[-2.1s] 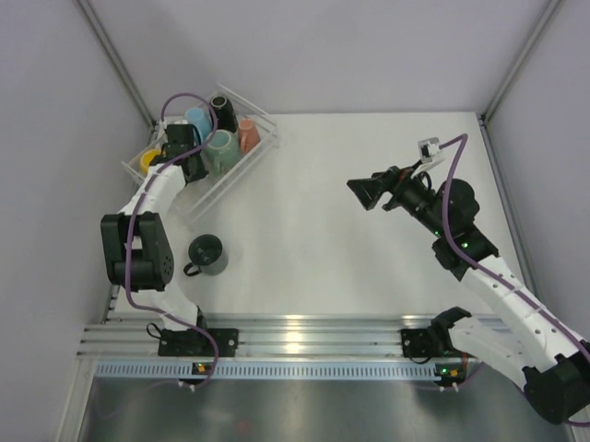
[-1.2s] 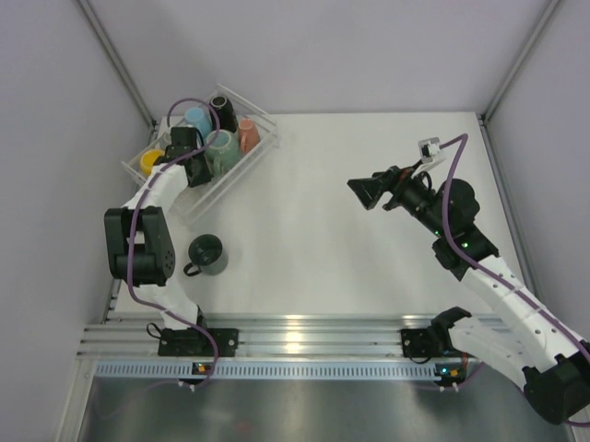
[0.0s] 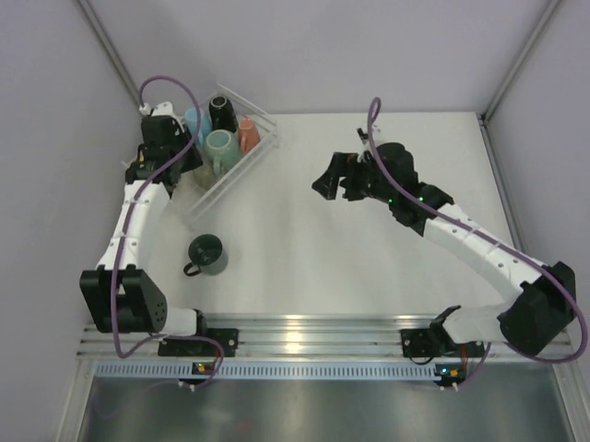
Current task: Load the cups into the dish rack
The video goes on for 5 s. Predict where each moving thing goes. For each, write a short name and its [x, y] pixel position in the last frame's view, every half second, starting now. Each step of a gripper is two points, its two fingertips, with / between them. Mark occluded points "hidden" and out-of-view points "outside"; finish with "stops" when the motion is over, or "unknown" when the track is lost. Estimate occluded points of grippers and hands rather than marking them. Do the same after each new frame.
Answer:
dark grey-green mug: [207, 255] [207, 255] [207, 255] [207, 255] [223, 253] [271, 237] [319, 208] [335, 164] [330, 162] [329, 166] [326, 168]
robot's left gripper: [191, 158]/[200, 156] [194, 182]/[203, 179] [189, 192]/[198, 188] [176, 193]/[186, 187] [177, 192]/[187, 186] [201, 187]/[210, 182] [245, 186]/[252, 181] [293, 195]/[297, 191] [316, 202]/[319, 196] [327, 191]/[325, 186] [335, 193]/[335, 192]
robot's right gripper: [314, 185]/[339, 183] [265, 192]/[291, 188] [222, 225]/[247, 221] [209, 243]/[231, 240] [223, 250]/[227, 249] [272, 237]/[272, 237] [332, 205]/[333, 204] [354, 152]/[355, 151] [348, 146]/[349, 146] [344, 153]/[344, 153] [345, 153]/[346, 152]

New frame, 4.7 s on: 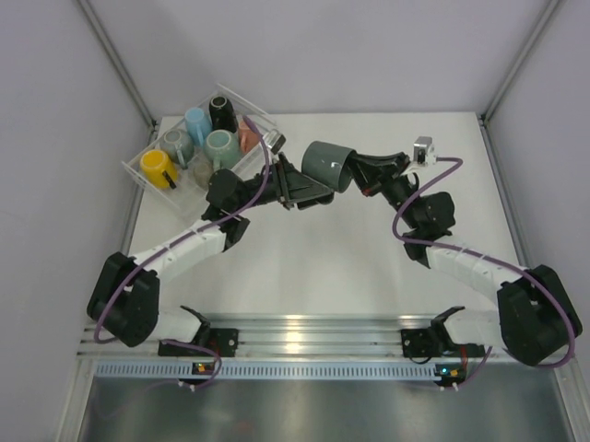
dark grey-green mug: [328, 168] [324, 169] [311, 166] [235, 169] [195, 176] [189, 181] [188, 182] stops
robot's left gripper: [333, 194]/[330, 188] [336, 195]/[336, 194] [318, 192]/[319, 191] [229, 179]/[232, 177] [194, 188]/[198, 186] [189, 192]/[193, 190] [187, 190]/[190, 188] [190, 192]/[193, 190] [191, 195]/[194, 193] [191, 194]/[195, 190] [191, 184]/[200, 178]
robot's right gripper: [344, 153]/[345, 152] [344, 159]/[348, 155] [348, 178]/[367, 164] [352, 181]/[373, 168] [356, 184]/[378, 169] [357, 185]/[381, 170] stops

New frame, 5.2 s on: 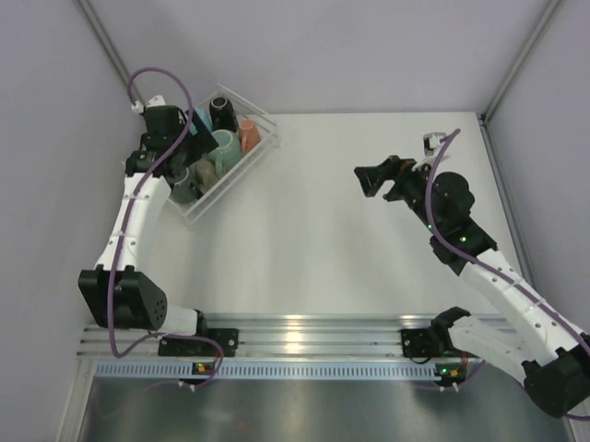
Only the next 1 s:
robot's left gripper: [186, 159]/[213, 142] [259, 162]/[284, 162] [275, 179]/[293, 186]
robot's right gripper: [357, 168]/[385, 166] [372, 161]/[405, 164] [369, 172]/[401, 173]

